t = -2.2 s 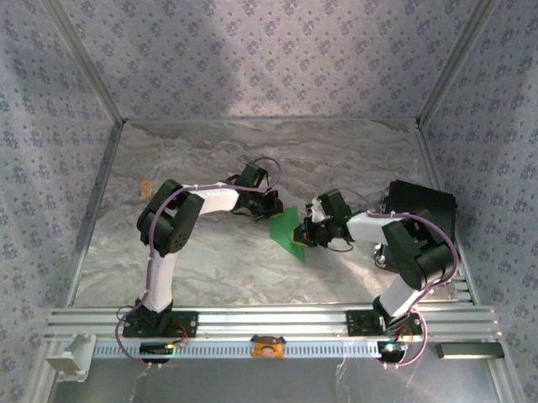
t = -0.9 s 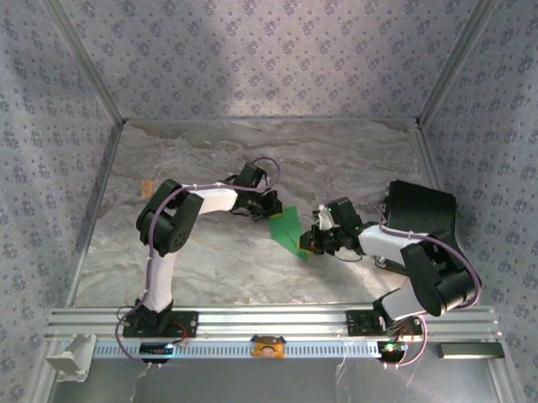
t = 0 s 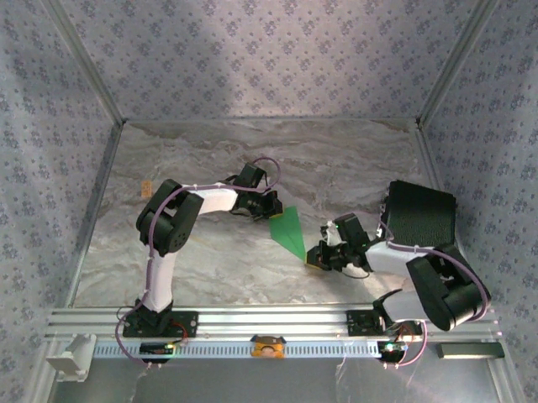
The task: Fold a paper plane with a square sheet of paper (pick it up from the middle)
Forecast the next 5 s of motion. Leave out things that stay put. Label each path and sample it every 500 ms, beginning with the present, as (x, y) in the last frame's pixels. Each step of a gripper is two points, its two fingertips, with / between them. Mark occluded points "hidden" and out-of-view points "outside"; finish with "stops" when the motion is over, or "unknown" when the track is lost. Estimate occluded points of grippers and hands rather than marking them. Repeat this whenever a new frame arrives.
robot's left gripper: (281, 214)/(281, 214) (281, 214)/(281, 214) (282, 214)/(282, 214) (282, 214)/(282, 214) (281, 214)/(281, 214) (279, 212)/(282, 211) (288, 217)/(288, 217) (278, 214)/(278, 214) (271, 204)/(272, 203) (292, 224)/(292, 223) (291, 225)/(291, 225)
robot's right gripper: (305, 261)/(306, 262) (303, 247)/(306, 249) (289, 235)/(290, 236) (293, 246)/(295, 246) (298, 246)/(299, 247) (298, 247)/(298, 248) (298, 247)/(299, 247) (298, 247)/(299, 247) (298, 247)/(299, 247) (299, 247)/(299, 247) (304, 253)/(304, 253)

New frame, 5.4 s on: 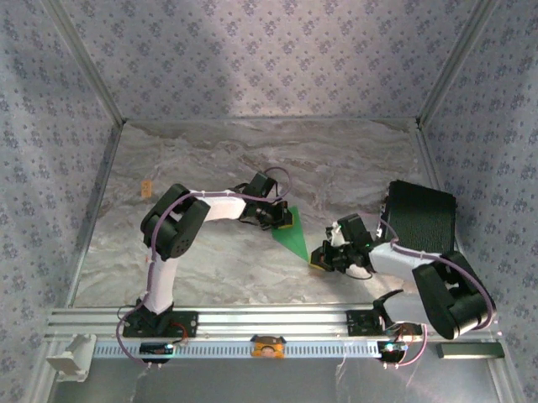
green folded paper: (289, 230) (290, 230) (290, 230) (290, 230) (290, 229) (290, 229) (291, 226) (298, 209) (301, 199) (296, 203) (289, 213)
robot's left gripper: (291, 225)/(291, 225) (292, 224)/(292, 224) (292, 224)/(292, 224) (293, 224)/(293, 224) (292, 223)/(292, 223) (292, 223)/(292, 223) (292, 222)/(294, 221) (272, 209)/(283, 205) (238, 198)/(254, 193) (216, 202)/(233, 195) (210, 204)/(226, 196)
robot's right gripper: (309, 262)/(310, 262) (307, 254)/(313, 258) (307, 256)/(313, 260) (305, 254)/(311, 258) (303, 246)/(308, 250) (302, 245)/(306, 248) (303, 244)/(304, 245) (307, 233)/(308, 233) (313, 224)/(314, 224) (313, 224)/(314, 224) (294, 242)/(295, 241)

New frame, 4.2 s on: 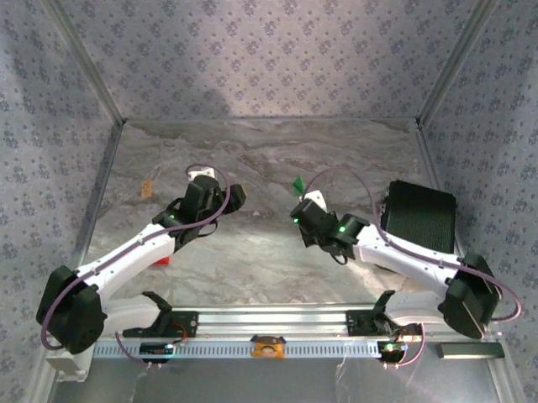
green folded paper: (302, 197) (293, 207) (287, 217) (282, 227) stops
robot's left gripper: (224, 197)/(240, 191) (213, 202)/(229, 195) (210, 206)/(226, 197) (221, 212)/(237, 204) (235, 214)/(249, 206) (240, 215)/(252, 208) (257, 211)/(261, 209) (280, 212)/(281, 211) (278, 221)/(279, 220) stops
robot's right gripper: (315, 223)/(316, 223) (306, 230)/(306, 230) (285, 247)/(290, 243) (286, 234)/(295, 233) (284, 237)/(286, 238) (285, 237)/(287, 238) (283, 218)/(286, 221) (297, 223)/(301, 226) (300, 225)/(306, 230) (297, 228)/(303, 234) (293, 234)/(299, 240)

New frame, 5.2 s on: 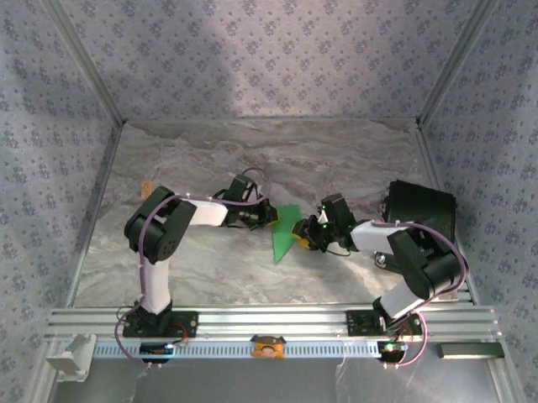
robot's right gripper: (292, 233)/(297, 240) (292, 233)/(297, 240) (289, 239)/(294, 245) (288, 237)/(294, 243) (290, 222)/(295, 227) (292, 221)/(297, 226) (291, 217)/(295, 221) (294, 221)/(295, 222) (298, 227)/(300, 228) (294, 219)/(299, 223) (295, 223)/(300, 227)

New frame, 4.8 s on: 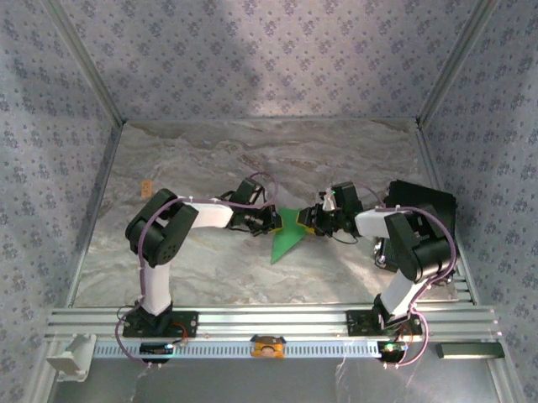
robot's left gripper: (281, 228)/(282, 228) (281, 228)/(282, 228) (275, 223)/(282, 220) (283, 239)/(295, 244) (279, 239)/(289, 247) (280, 241)/(285, 245) (279, 240)/(285, 245) (279, 242)/(283, 245) (279, 242)/(284, 245) (280, 242)/(282, 244) (279, 243)/(279, 243)
robot's right gripper: (296, 221)/(301, 226) (297, 223)/(300, 226) (299, 222)/(299, 222) (301, 219)/(301, 220) (300, 220)/(300, 220) (300, 220)/(300, 220) (300, 220)/(301, 220) (300, 220)/(300, 220) (300, 220)/(300, 221) (299, 221)/(300, 221) (306, 213)/(312, 220)

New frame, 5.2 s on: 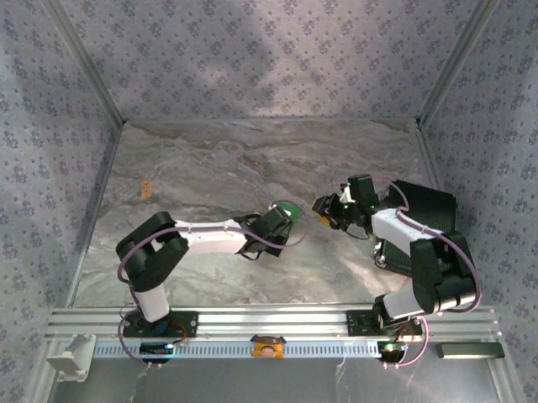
robot's right gripper: (312, 209)/(319, 217) (313, 211)/(320, 219) (307, 215)/(312, 220) (296, 218)/(298, 220) (286, 222)/(287, 222) stops

